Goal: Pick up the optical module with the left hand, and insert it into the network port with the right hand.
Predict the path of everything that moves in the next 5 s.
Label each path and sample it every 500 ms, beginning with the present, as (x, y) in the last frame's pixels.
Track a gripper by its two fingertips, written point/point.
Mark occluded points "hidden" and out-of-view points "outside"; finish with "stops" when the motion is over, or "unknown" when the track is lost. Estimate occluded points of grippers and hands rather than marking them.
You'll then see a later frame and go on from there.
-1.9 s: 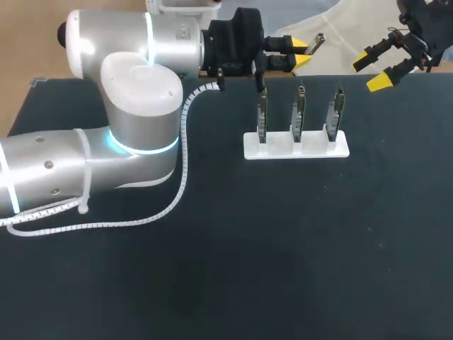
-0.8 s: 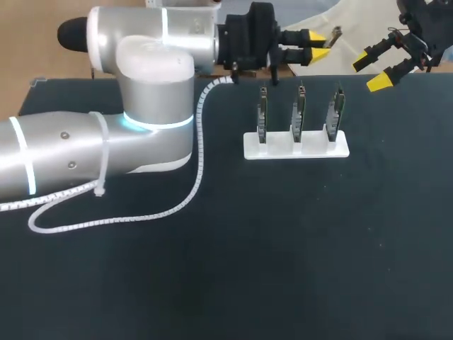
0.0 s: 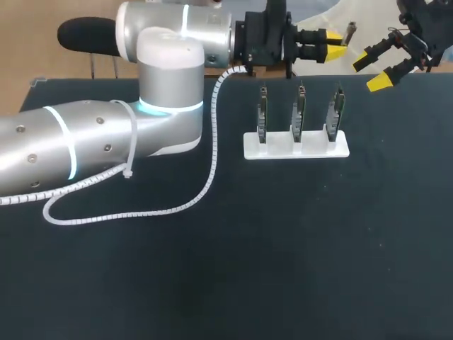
silver optical module: (348, 35) (353, 42) (354, 47) (357, 52) (356, 54) (356, 53) (356, 58) (354, 61) stops
robot's left gripper: (343, 43)/(343, 48) (347, 51)/(347, 55) (349, 57)/(349, 61) (353, 65)/(354, 69) (350, 65)/(351, 69) (349, 64)/(351, 67) (349, 69)/(351, 72) (348, 73)/(349, 76) stops

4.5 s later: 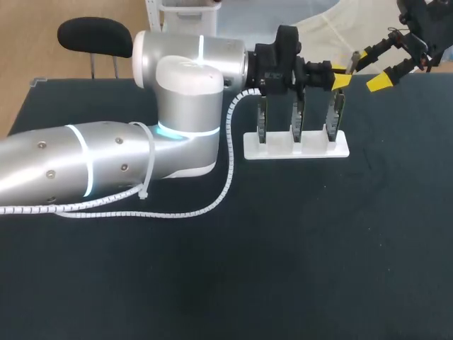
robot's right gripper: (367, 87)/(354, 69) (367, 87)/(354, 69) (367, 87)/(354, 69) (367, 87)/(354, 69) (367, 87)/(354, 69) (367, 87)/(354, 69) (368, 85)/(355, 67) (375, 70)/(361, 49) (370, 68)/(355, 46) (364, 70)/(349, 47) (361, 70)/(347, 47)

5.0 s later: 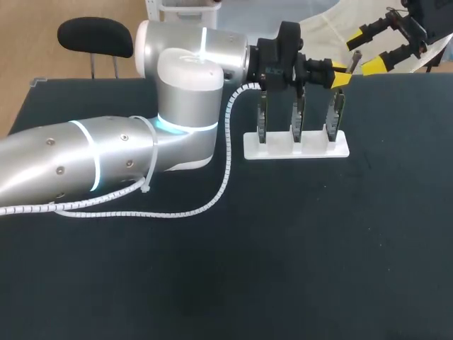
robot's left gripper: (347, 73)/(348, 77) (347, 73)/(348, 77) (347, 73)/(348, 77) (347, 72)/(349, 79) (344, 62)/(351, 89) (342, 59)/(347, 88) (336, 63)/(340, 89) (334, 66)/(339, 90) (331, 72)/(336, 96) stops
robot's right gripper: (361, 70)/(347, 47) (358, 69)/(346, 48) (354, 60)/(352, 56) stops

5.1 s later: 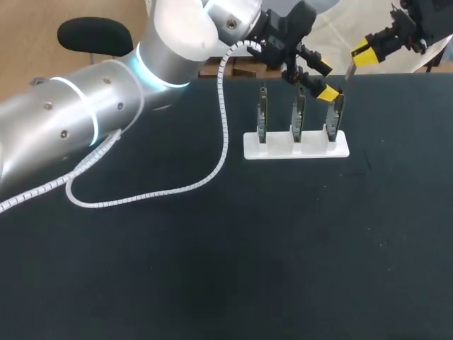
silver optical module: (352, 66) (351, 67) (350, 67) (347, 68) (349, 69) (349, 72) (347, 77) (343, 78) stops
robot's right gripper: (354, 61)/(352, 57) (353, 62)/(351, 58) (352, 61)/(350, 57) (348, 62)/(346, 58) (351, 62)/(349, 58) (351, 63)/(349, 59) (349, 67)/(347, 63) (345, 72)/(342, 68) stops

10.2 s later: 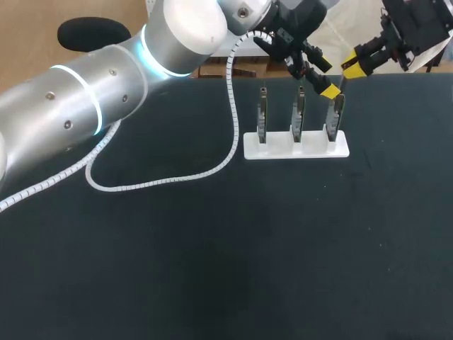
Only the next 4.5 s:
robot's right gripper: (344, 73)/(343, 68) (344, 73)/(342, 69) (345, 74)/(343, 70) (343, 75)/(342, 71) (345, 71)/(343, 67) (345, 75)/(344, 70) (344, 75)/(342, 70) (344, 78)/(342, 74) (346, 84)/(340, 67) (355, 84)/(347, 58)

